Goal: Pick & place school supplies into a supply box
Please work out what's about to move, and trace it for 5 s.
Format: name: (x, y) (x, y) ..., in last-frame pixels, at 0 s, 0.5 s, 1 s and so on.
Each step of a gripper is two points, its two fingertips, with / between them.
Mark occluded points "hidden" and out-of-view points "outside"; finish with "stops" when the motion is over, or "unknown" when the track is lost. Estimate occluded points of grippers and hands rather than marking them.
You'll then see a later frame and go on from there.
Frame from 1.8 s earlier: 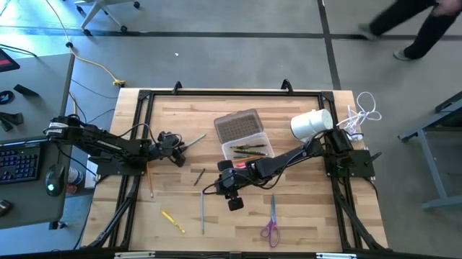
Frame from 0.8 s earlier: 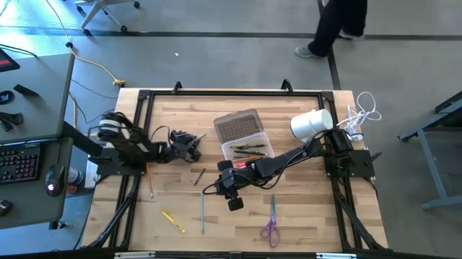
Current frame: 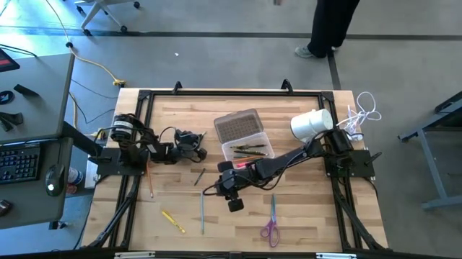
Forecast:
light green pencil: (196, 141) hidden hidden hidden hidden hidden (242, 149) stops
robot's left gripper: (201, 139)/(201, 139) (211, 136)/(212, 136) (243, 146)/(244, 148) (255, 143)/(257, 146) (253, 136)/(255, 139) (202, 142)/(203, 144) (171, 167)/(174, 170) (155, 181)/(159, 183) (147, 181)/(152, 182) (154, 180)/(158, 181) (183, 162)/(185, 163)
robot's right gripper: (217, 195)/(216, 189) (233, 201)/(231, 195) (246, 206)/(245, 200) (250, 204)/(249, 197) (248, 201)/(247, 194) (246, 196)/(245, 189) stops

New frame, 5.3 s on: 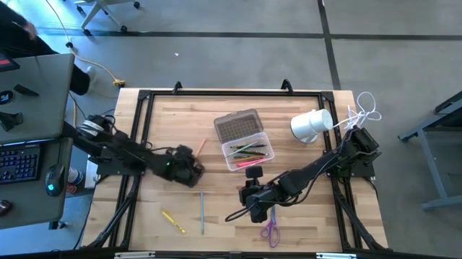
orange pencil: (197, 155) (206, 151) (208, 150) (208, 151) (207, 151) (207, 150) (203, 150) (208, 154) hidden hidden hidden
short dark green pencil: hidden (199, 177) (199, 177) (201, 182) (203, 186) stops
robot's left gripper: (193, 155)/(196, 157) (205, 147)/(208, 148) (209, 144)/(212, 146) (207, 144)/(213, 147) (207, 142)/(212, 144) (208, 140)/(209, 141) (209, 139)/(210, 140) (226, 143)/(227, 144) (252, 142)/(252, 143) (257, 143)/(259, 145) (255, 141)/(259, 147)

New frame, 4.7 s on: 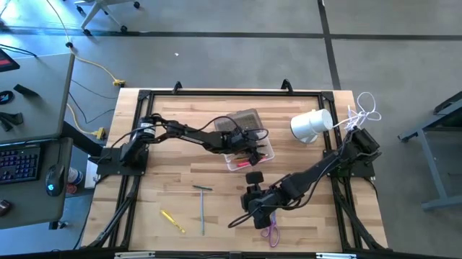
robot's left gripper: (256, 142)/(258, 146) (250, 143)/(253, 148) (244, 144)/(247, 150) (250, 145)/(250, 145) (213, 144)/(215, 148) (184, 160)/(186, 164) (170, 162)/(173, 165) (170, 159)/(174, 162) stops
robot's right gripper: (244, 204)/(243, 197) (244, 204)/(243, 197) (244, 204)/(243, 197) (244, 204)/(243, 197) (244, 204)/(243, 197) (234, 200)/(234, 193) (217, 194)/(217, 188) (206, 191)/(206, 185) (210, 187)/(211, 186) (228, 167)/(228, 166) (252, 157)/(253, 157)

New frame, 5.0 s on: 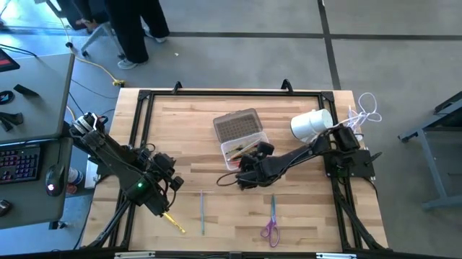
light blue pencil: (202, 212) (202, 212) (202, 212) (202, 212) (203, 212) (202, 211) (202, 211) (216, 197) (239, 166) hidden hidden
robot's right gripper: (252, 157)/(253, 157) (244, 158)/(246, 154) (211, 200)/(209, 194) (203, 213)/(200, 208) (201, 217)/(198, 212) (207, 212)/(204, 208) (209, 211)/(207, 208) (211, 202)/(211, 202) (239, 161)/(239, 161) (252, 150)/(252, 150) (247, 149)/(247, 145)

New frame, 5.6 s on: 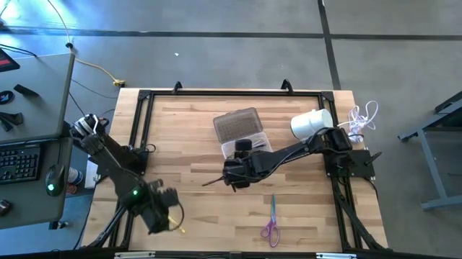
yellow pen: (173, 221) (173, 221) (183, 219) (207, 214) hidden hidden hidden (247, 154) stops
robot's left gripper: (167, 205)/(168, 210) (166, 214)/(166, 218) (172, 213)/(171, 217) (200, 208)/(199, 212) (213, 188)/(213, 192) (218, 186)/(218, 188) (227, 186)/(227, 189) (244, 154)/(245, 157) (240, 150)/(241, 153) (241, 148)/(241, 151) (242, 146)/(243, 152)
robot's right gripper: (236, 160)/(236, 155) (237, 160)/(238, 156) (237, 160)/(237, 156) (237, 161)/(237, 157) (240, 173)/(241, 168) (268, 185)/(268, 181) (275, 200)/(275, 195) (275, 203)/(276, 198) stops

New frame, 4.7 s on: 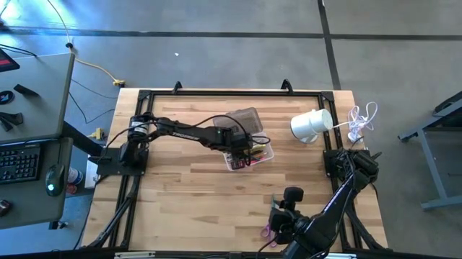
yellow pen: (248, 150) (250, 153) (253, 154) (256, 157) (256, 157) (256, 157) (256, 157) (256, 157) (256, 157) (256, 157) hidden
purple-handled scissors: (271, 224) (271, 224) (271, 224) (271, 224) (271, 224) (271, 224) (271, 224) (271, 223) (270, 216) (259, 184) (245, 149)
robot's left gripper: (242, 147)/(243, 150) (241, 145)/(243, 153) (246, 151)/(246, 152) (242, 151)/(242, 152) (227, 146)/(227, 147) (210, 148)/(210, 149) (188, 158)/(188, 159) (183, 160)/(184, 162) (185, 164)/(185, 166) (188, 159)/(189, 161) (189, 159)/(190, 161)
robot's right gripper: (273, 206)/(274, 200) (273, 206)/(274, 201) (272, 205)/(274, 200) (269, 202)/(271, 197) (270, 212)/(270, 206) (280, 220)/(278, 215) (276, 243)/(273, 238) (281, 241)/(278, 236) (276, 232)/(275, 231) (252, 193)/(252, 193) (240, 160)/(240, 160)

